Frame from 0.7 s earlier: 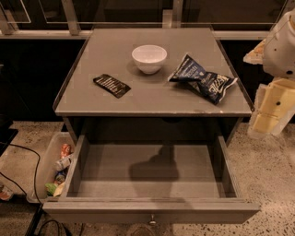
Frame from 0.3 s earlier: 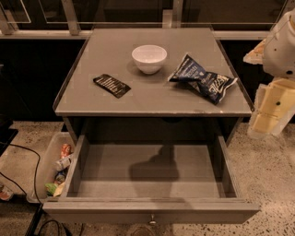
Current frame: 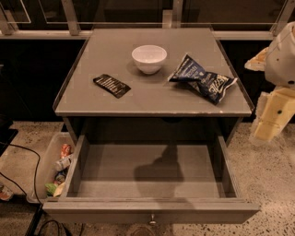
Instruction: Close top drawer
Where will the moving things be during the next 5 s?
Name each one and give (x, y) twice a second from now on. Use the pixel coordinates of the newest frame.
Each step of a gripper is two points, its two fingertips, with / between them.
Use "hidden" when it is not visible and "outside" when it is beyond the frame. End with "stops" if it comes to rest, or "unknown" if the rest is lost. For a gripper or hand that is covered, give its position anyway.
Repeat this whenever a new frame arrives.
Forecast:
robot gripper with yellow fingers: (246, 66)/(256, 141) (238, 100)/(248, 166) (233, 130)/(240, 173) (229, 157)/(232, 172) (224, 180)/(225, 185) (217, 204)/(218, 209) (213, 216)/(214, 222) (211, 220)/(213, 226) (205, 221)/(206, 227) (196, 220)/(198, 225) (195, 217)/(196, 222)

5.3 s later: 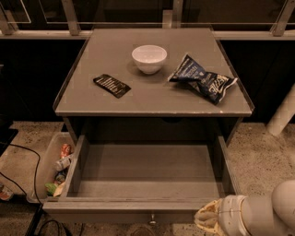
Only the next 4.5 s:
grey top drawer: (151, 177) (151, 175) (151, 167) (151, 156) (151, 153) (151, 149) (151, 145) (151, 145) (151, 145) (151, 140)
robot gripper with yellow fingers: (195, 217)/(196, 222) (196, 212)/(199, 227) (196, 197)/(206, 234) (191, 173)/(192, 217) (184, 169)/(183, 177) (186, 163)/(186, 168) (188, 156)/(188, 160) (189, 156)/(188, 164) (189, 152)/(187, 174) (192, 142)/(191, 188)

